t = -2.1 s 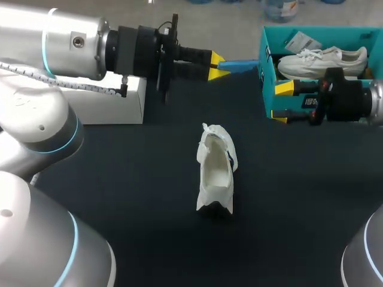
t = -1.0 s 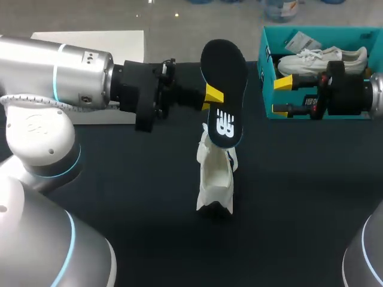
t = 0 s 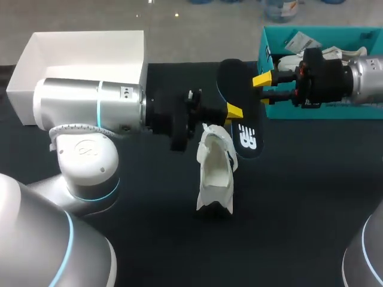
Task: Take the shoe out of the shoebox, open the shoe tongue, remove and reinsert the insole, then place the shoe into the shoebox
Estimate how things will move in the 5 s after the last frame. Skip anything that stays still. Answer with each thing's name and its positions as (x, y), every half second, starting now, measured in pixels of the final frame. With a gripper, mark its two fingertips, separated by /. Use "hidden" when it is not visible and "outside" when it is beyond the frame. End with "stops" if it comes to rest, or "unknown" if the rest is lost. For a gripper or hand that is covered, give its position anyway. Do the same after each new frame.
black insole with blue underside: (241, 108) (247, 101) (248, 108) (244, 113) (240, 117) (237, 120) (233, 123) (232, 125) (236, 122) (239, 120) (242, 111)
robot's left gripper: (242, 114)/(242, 115) (249, 106)/(249, 107) (245, 101)/(237, 114) (240, 87)/(216, 112) (242, 84)/(210, 105) (248, 83)/(212, 95) (254, 75)/(215, 82) (254, 72)/(215, 75) (251, 71)/(211, 80) (228, 68)/(194, 84) (216, 66)/(191, 88)
robot's right gripper: (253, 84)/(252, 96) (250, 88)/(250, 91) (251, 96)/(251, 97) (247, 103)/(247, 104) (244, 108)/(244, 109) (241, 108)/(241, 109) (237, 112)/(237, 113) (235, 114)/(235, 115) (238, 111)/(238, 112) (243, 109)/(243, 110) (245, 98)/(245, 100)

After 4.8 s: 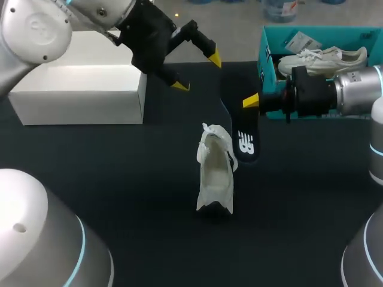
black insole with blue underside: (241, 116) (246, 102) (241, 101) (238, 102) (239, 106) (234, 104) (230, 103) (229, 107) (228, 111) (228, 112) (226, 120)
robot's left gripper: (219, 65)/(190, 86) (220, 75)/(198, 97) (228, 78)/(218, 97) (233, 86)/(230, 93) (234, 93)/(233, 95) (229, 92)/(228, 94) (224, 88)/(224, 91) (222, 94)/(221, 96) (221, 98)/(221, 101) stops
robot's right gripper: (243, 106)/(243, 107) (249, 92)/(249, 93) (244, 92)/(244, 93) (240, 92)/(240, 94) (241, 93)/(241, 96) (272, 94)/(274, 116) (302, 102)/(308, 129) (317, 121)/(325, 147) (351, 121)/(360, 147) stops

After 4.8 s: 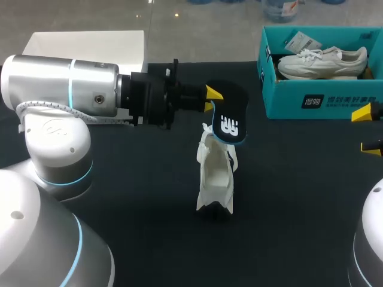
black insole with blue underside: (228, 111) (223, 130) (218, 148) (212, 166) (215, 166) (217, 163) (212, 161) (210, 163) (217, 159) (232, 169) (234, 166)
robot's left gripper: (222, 98)/(221, 101) (223, 117)/(223, 119) (207, 145)/(206, 148) (208, 163)/(208, 166) (210, 163)/(209, 165) (213, 161)/(212, 163) (202, 157)/(202, 160) (204, 163)/(204, 166) (211, 154)/(210, 157) (227, 164)/(226, 166) (231, 163)/(231, 165)

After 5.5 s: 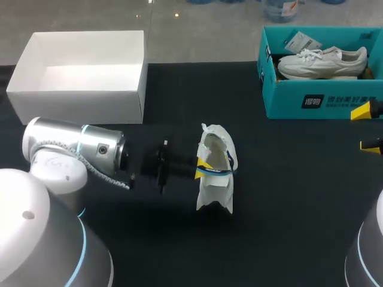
black insole with blue underside: (215, 172) (216, 173) (216, 174) (216, 176) (217, 178) (217, 175) (218, 172) (218, 169) (218, 167) (218, 166) (219, 164)
robot's left gripper: (212, 169)/(212, 172) (211, 172)/(211, 175) (213, 173)/(213, 175) (214, 173)/(214, 175) (218, 166)/(216, 178) (214, 170)/(211, 182) (213, 175)/(213, 177) (215, 172)/(215, 174) (220, 169)/(217, 181) (216, 176)/(216, 178) (219, 171)/(218, 174)

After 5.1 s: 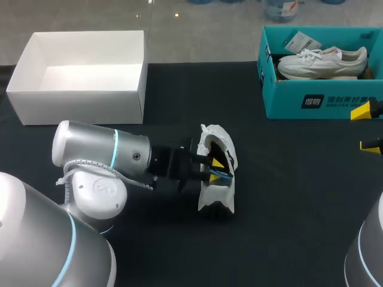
robot's left gripper: (222, 169)/(221, 175) (217, 176)/(216, 178) (221, 174)/(221, 176) (220, 164)/(217, 178) (213, 173)/(212, 176) (217, 179)/(216, 181) (223, 161)/(217, 180) (222, 145)/(212, 163) (211, 155)/(211, 155) (212, 155)/(212, 155) (217, 163)/(216, 163)

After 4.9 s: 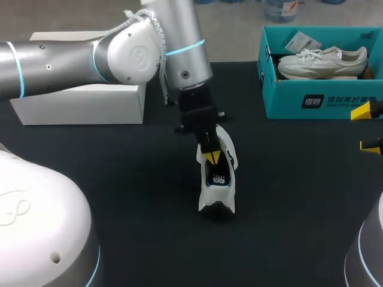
robot's left gripper: (216, 162)/(215, 162) (219, 163)/(219, 163) (215, 173)/(214, 173) (216, 186)/(215, 186) (214, 188)/(214, 188) (217, 197)/(217, 197) (218, 187)/(217, 187) (219, 186)/(218, 186) (217, 168)/(217, 168) (219, 162)/(217, 162) (230, 161)/(206, 162)

